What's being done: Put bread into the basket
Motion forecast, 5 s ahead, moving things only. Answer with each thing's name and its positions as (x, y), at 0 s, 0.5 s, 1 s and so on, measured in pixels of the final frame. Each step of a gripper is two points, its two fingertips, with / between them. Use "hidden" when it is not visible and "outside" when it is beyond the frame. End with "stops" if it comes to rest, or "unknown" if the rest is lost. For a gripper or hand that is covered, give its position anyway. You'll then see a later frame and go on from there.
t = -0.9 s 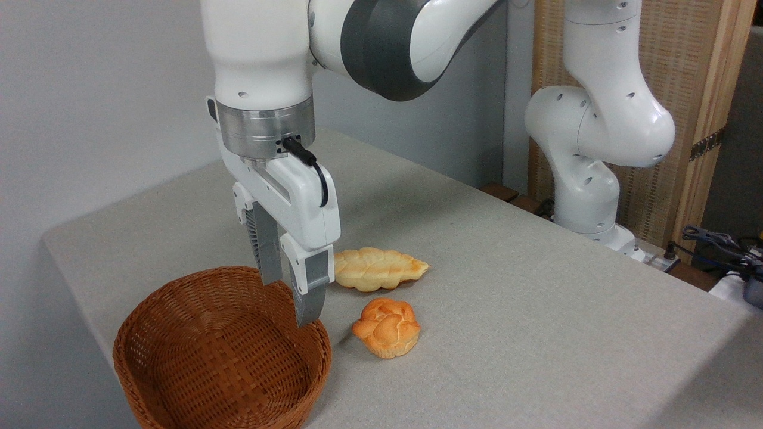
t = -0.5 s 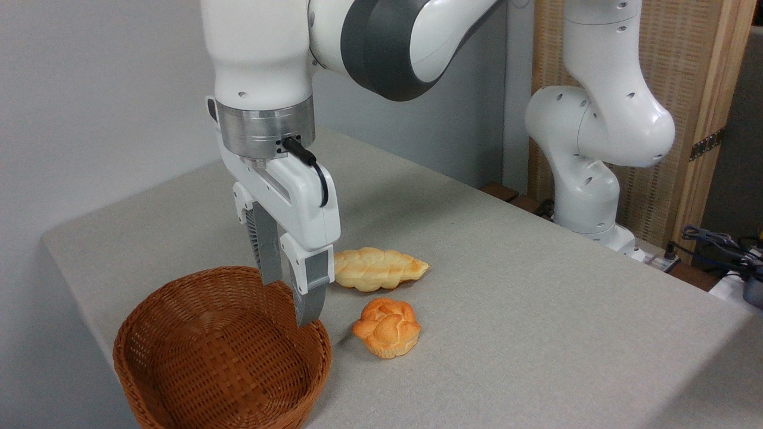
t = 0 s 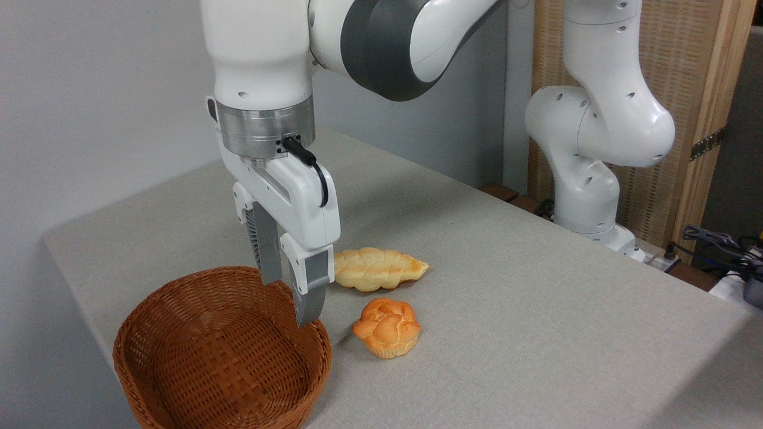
round orange bread roll: (387, 328) (387, 328) (387, 328) (387, 328) (387, 328) (387, 329) (386, 330) (363, 326) (324, 320) (296, 331) (285, 371)
robot gripper: (271, 282)/(308, 323) (271, 282)/(308, 323) (307, 278)/(343, 318) (348, 280)/(382, 318) (378, 290)/(410, 325) (383, 300)/(410, 329) (387, 310)/(409, 334) (367, 309)/(387, 331) (331, 301)/(350, 322) (302, 297)/(323, 323) (281, 297)/(312, 340)

